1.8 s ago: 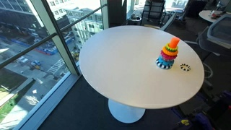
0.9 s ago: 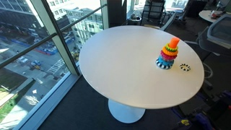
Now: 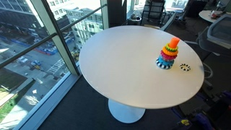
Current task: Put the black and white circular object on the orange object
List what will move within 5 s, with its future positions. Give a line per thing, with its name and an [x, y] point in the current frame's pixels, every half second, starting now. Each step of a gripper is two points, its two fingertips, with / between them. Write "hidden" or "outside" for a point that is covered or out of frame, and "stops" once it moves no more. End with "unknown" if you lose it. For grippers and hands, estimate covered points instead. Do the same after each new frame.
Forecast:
gripper: outside outside [225, 39]/[218, 45] [223, 42]/[216, 48] [216, 43]/[208, 48] [202, 50]/[194, 54] [194, 57]/[186, 63] [192, 62]/[184, 67] [191, 64]/[182, 69] [190, 64]/[182, 69] [189, 65]/[182, 69]

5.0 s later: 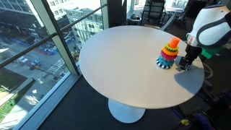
black and white striped ring: [185, 67] [187, 63] [189, 53] [191, 42] [192, 33] [186, 31] [181, 34] [178, 37] [177, 38] stops
gripper: [189, 65]/[182, 69] [189, 61]/[183, 65] [195, 51]/[188, 54] [198, 40]/[190, 44] [196, 32]/[188, 34] [189, 30]/[182, 32] [183, 34]/[177, 36] [181, 37]/[175, 39] [180, 37]/[174, 39] stops

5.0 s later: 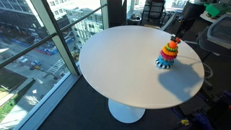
black and white striped ring: [175, 39] [175, 40] [176, 40] [176, 40] [176, 40] [175, 40] [175, 40] [175, 39] [175, 41] [173, 43] [172, 45]
gripper: [180, 38]/[173, 41] [183, 37]/[173, 41] [183, 35]/[174, 38] [180, 35]/[171, 37] [177, 35]/[169, 37] [173, 37]/[166, 39] [172, 37]/[164, 39] [172, 35]/[165, 37] [171, 37]/[165, 39] [171, 39]/[165, 40] [175, 37]/[168, 39]

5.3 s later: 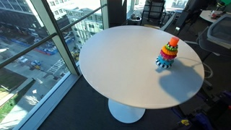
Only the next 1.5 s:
gripper: [184, 32]/[176, 35] [210, 32]/[200, 36] outside outside

